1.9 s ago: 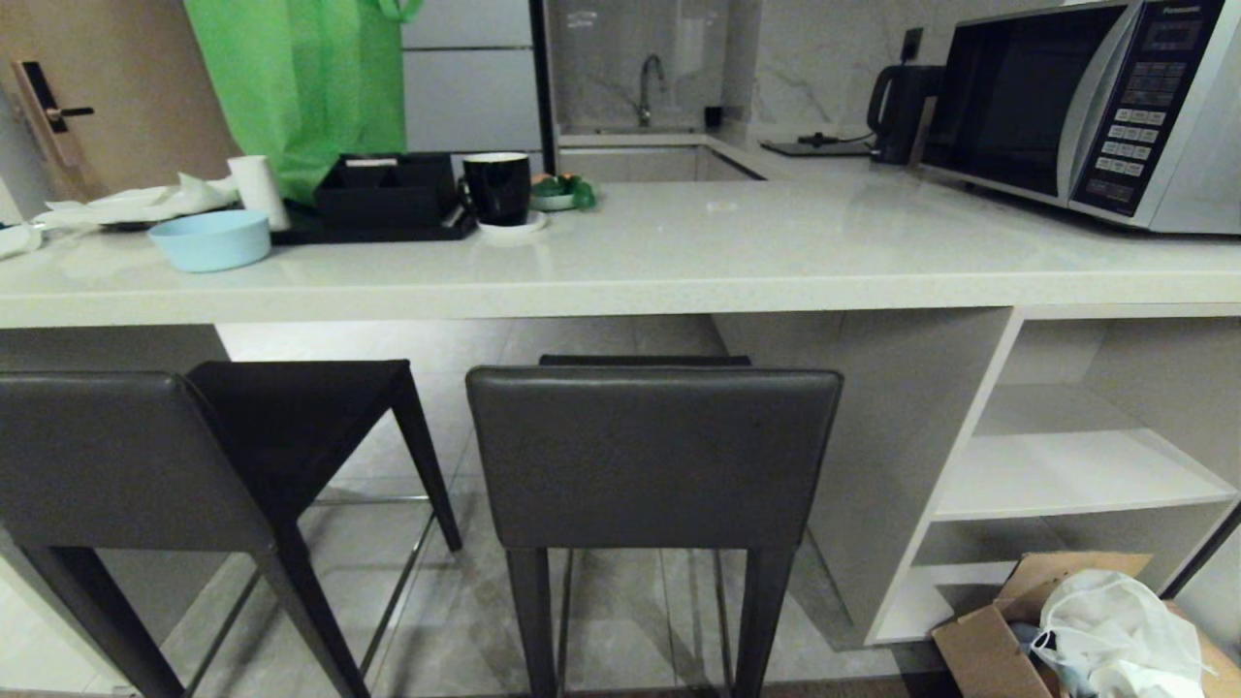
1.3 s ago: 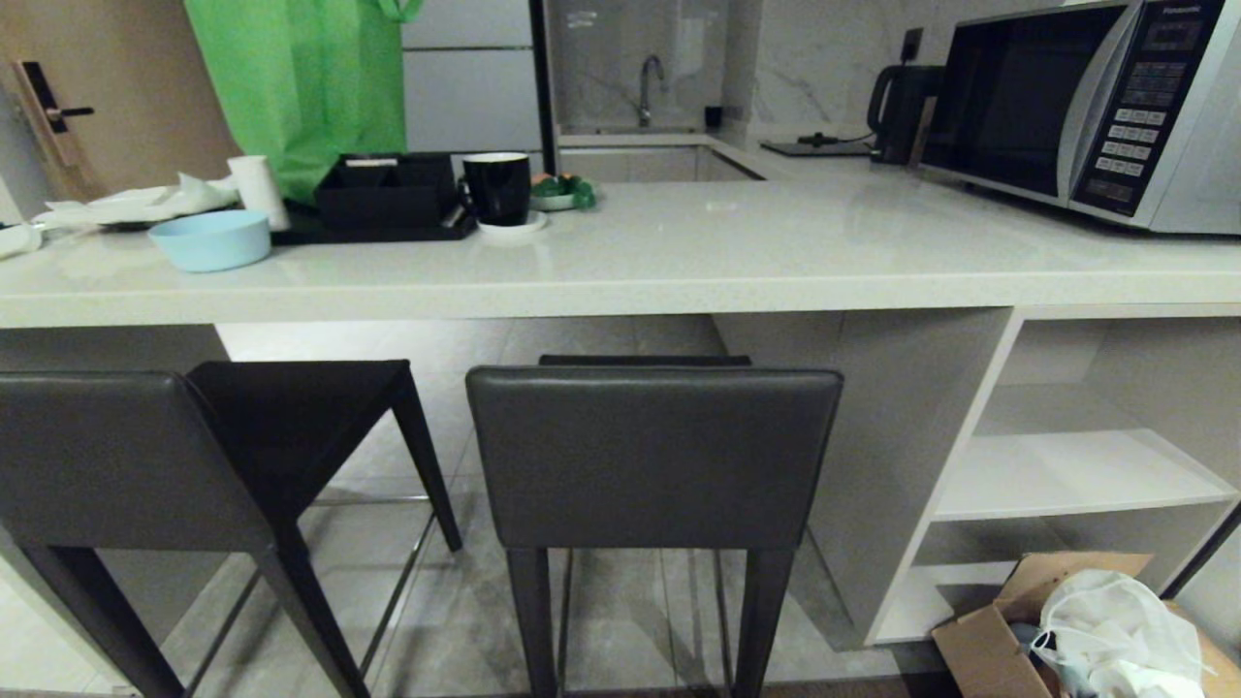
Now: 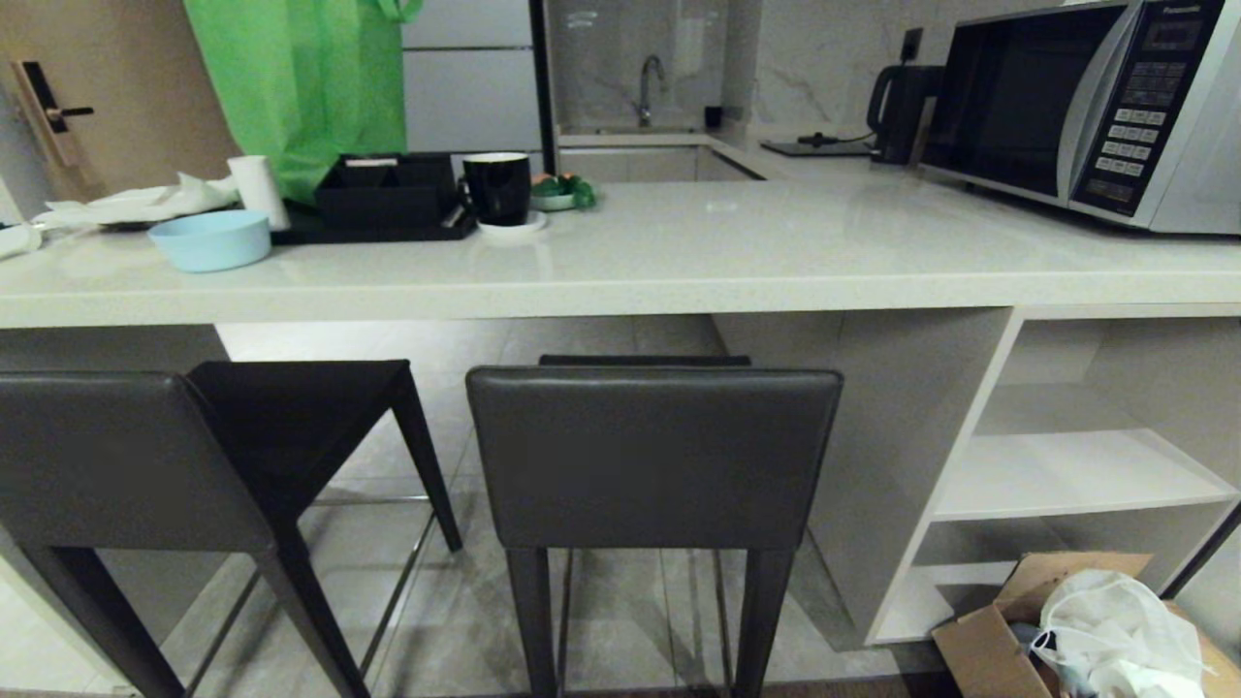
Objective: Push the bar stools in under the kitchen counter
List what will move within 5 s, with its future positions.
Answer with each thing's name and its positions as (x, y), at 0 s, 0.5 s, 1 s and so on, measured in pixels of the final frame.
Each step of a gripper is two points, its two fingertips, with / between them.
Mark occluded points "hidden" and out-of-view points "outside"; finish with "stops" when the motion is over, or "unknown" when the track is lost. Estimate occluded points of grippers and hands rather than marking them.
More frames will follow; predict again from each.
dark grey bar stool: (225, 508) (227, 508) (252, 506) (302, 507) (351, 507) (402, 508) (467, 508) (508, 508) stops

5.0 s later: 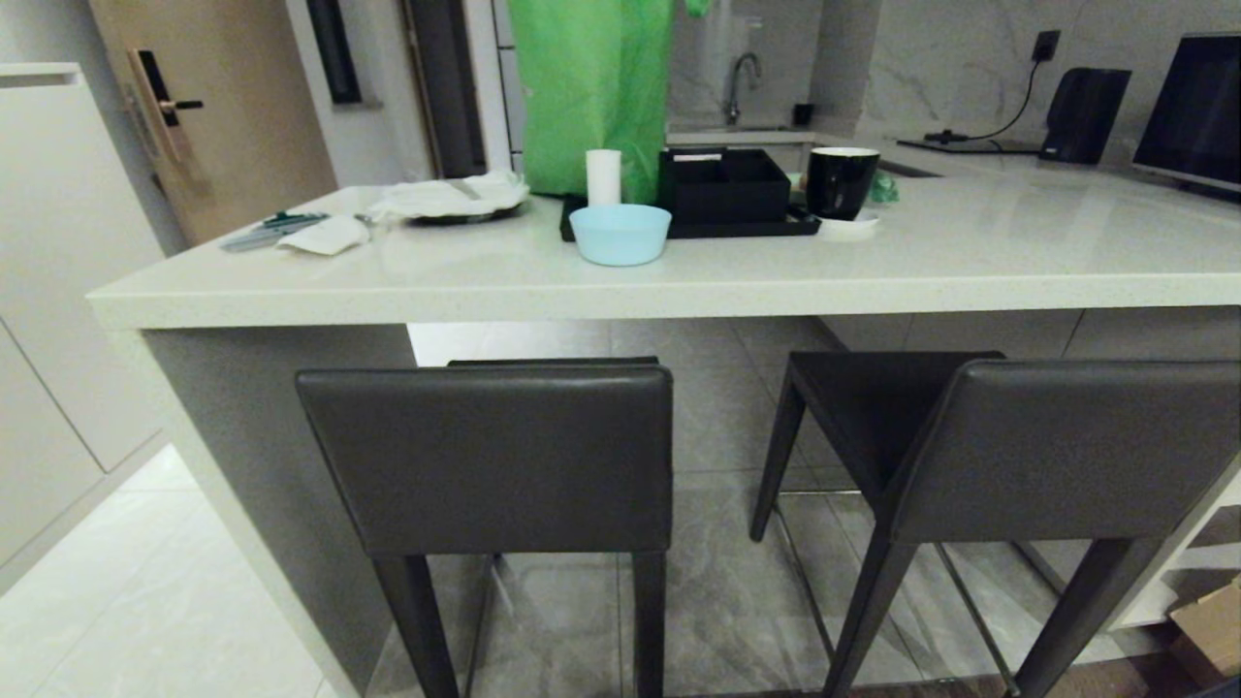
robot's left gripper: outside outside outside outside outside outside outside outside (80, 459)/(84, 460) (86, 438)/(90, 439) (123, 499)/(125, 500)
robot's right gripper: outside outside outside outside outside outside outside outside (1163, 550)/(1164, 549) (1104, 544)/(1106, 543) (971, 602)/(972, 600)

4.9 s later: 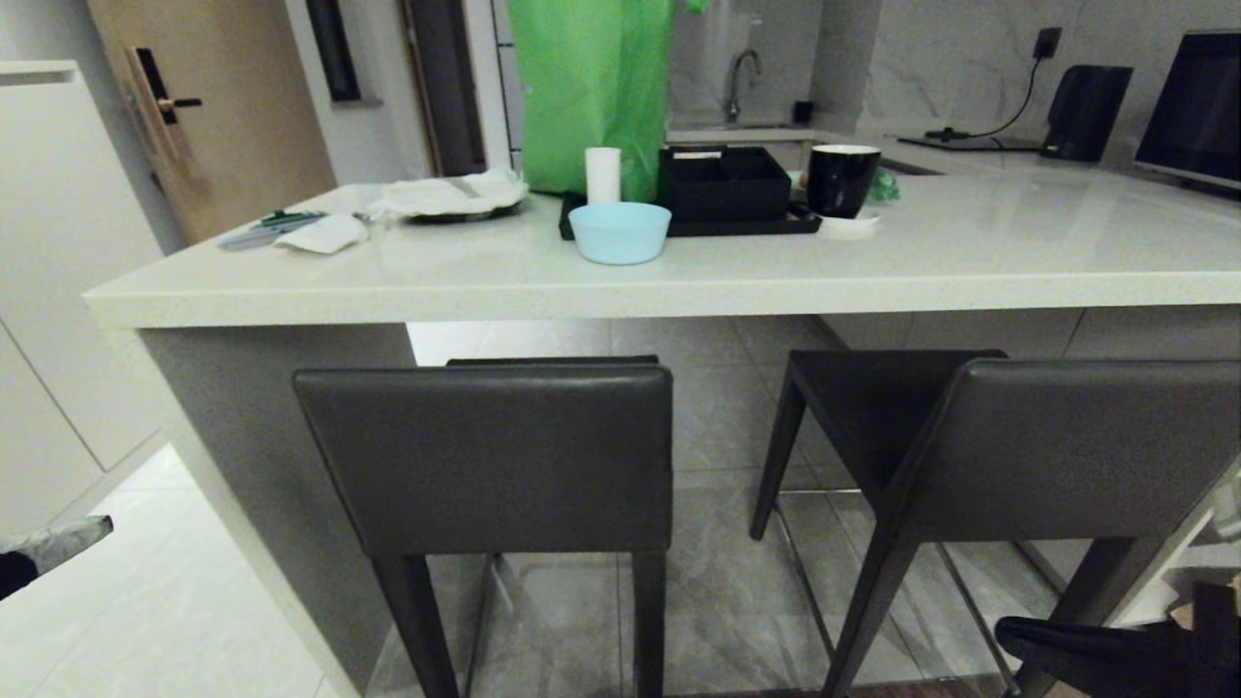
robot's left gripper: (117, 504)/(119, 505) (170, 444)/(172, 445) (220, 433)/(242, 446) (268, 424)/(282, 454) (302, 394)/(322, 429) (315, 400)/(332, 437) (309, 405)/(317, 449) (339, 398)/(346, 446) (348, 403)/(352, 460) (348, 391)/(361, 436) (365, 395)/(375, 440)
robot's right gripper: (995, 605)/(996, 603) (807, 517)/(809, 516) (696, 457)/(729, 438) (649, 491)/(693, 455) (644, 456)/(693, 419) (618, 456)/(669, 418) (609, 457)/(662, 417) (601, 448)/(654, 409) (599, 452)/(652, 413) (598, 450)/(651, 412) (598, 442)/(653, 405)

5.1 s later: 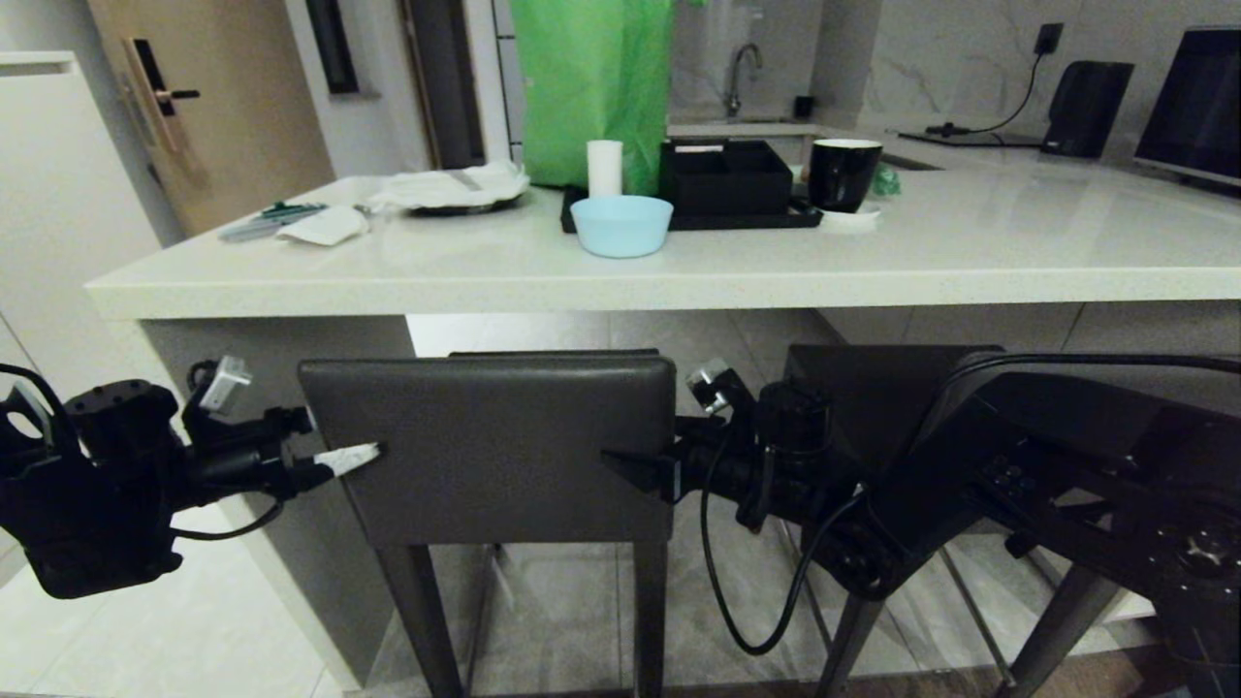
robot's left gripper: (367, 397)/(377, 441) (372, 401)/(380, 443) (374, 401)/(382, 445) (373, 399)/(382, 443) (369, 397)/(378, 443) (320, 403)/(339, 436) (264, 384)/(307, 399) (153, 338)/(257, 322) (44, 339)/(192, 347) outside/(56, 531) outside
robot's right gripper: (598, 442)/(652, 406) (595, 445)/(650, 408) (594, 446)/(649, 409) (594, 446)/(649, 409) (595, 443)/(651, 406) (638, 434)/(697, 403) (731, 384)/(804, 366) (920, 330)/(1037, 324) (1205, 394)/outside outside outside

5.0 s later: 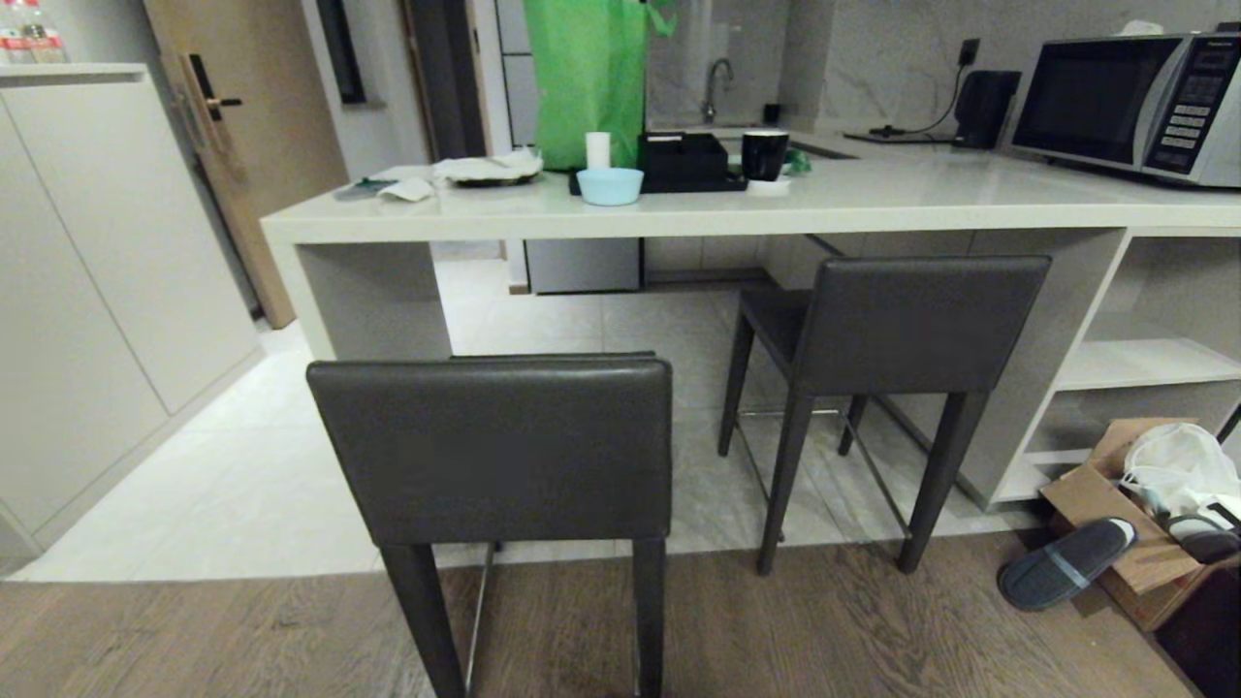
dark grey bar stool: (510, 502) (510, 502) (510, 502) (510, 502) (510, 502) (510, 502) (510, 502) (510, 502) (510, 502) (510, 502) (483, 502)

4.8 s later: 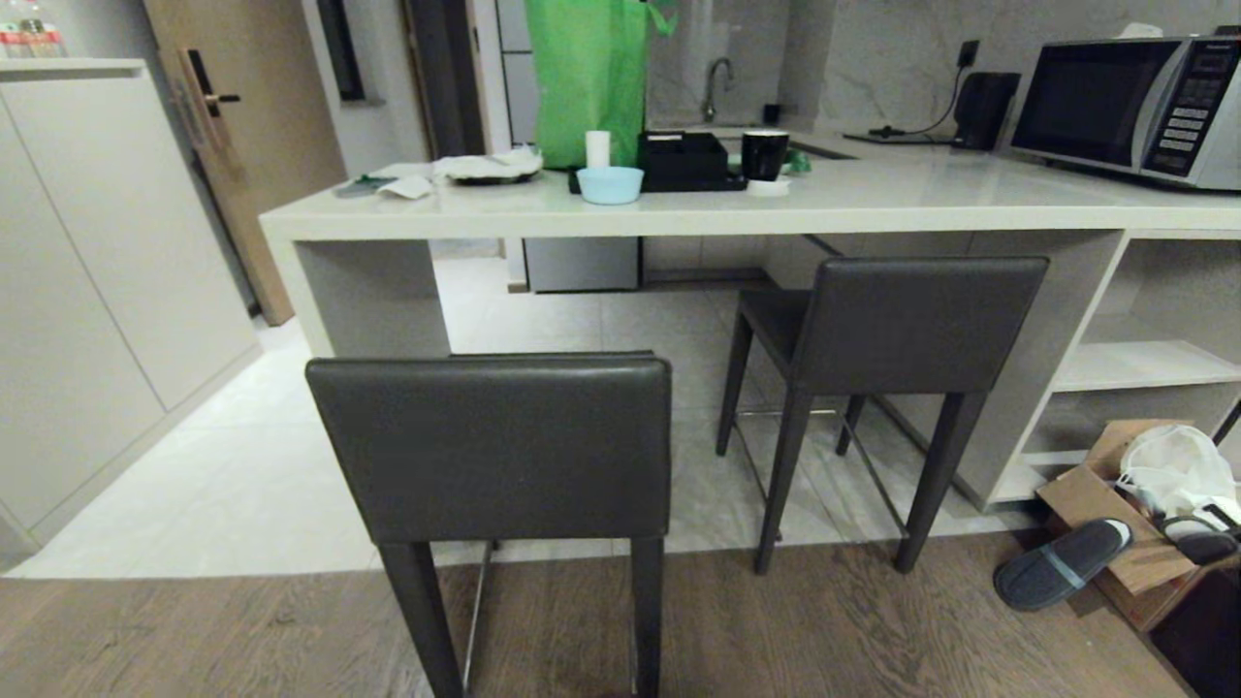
dark grey bar stool: (510, 502) (443, 501) (378, 499) (320, 498) (270, 498) (233, 498) (215, 514) (192, 554) (178, 586) (157, 624) (145, 636)

